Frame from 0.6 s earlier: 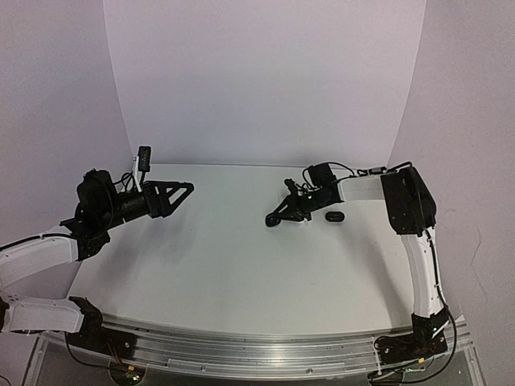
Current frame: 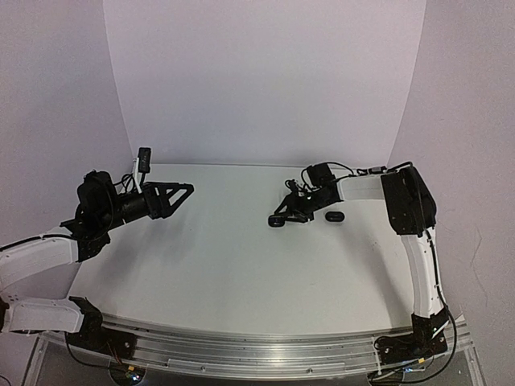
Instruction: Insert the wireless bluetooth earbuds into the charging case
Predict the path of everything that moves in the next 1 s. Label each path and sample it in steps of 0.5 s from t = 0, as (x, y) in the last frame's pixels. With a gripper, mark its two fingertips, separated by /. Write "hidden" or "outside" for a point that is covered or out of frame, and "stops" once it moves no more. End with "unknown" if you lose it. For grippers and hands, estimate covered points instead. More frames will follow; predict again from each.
robot's left gripper: (178, 187)/(191, 189) (177, 187)/(191, 189) (148, 198)/(171, 195)
robot's right gripper: (276, 214)/(284, 218) (281, 197)/(292, 202) (346, 186)/(371, 192)

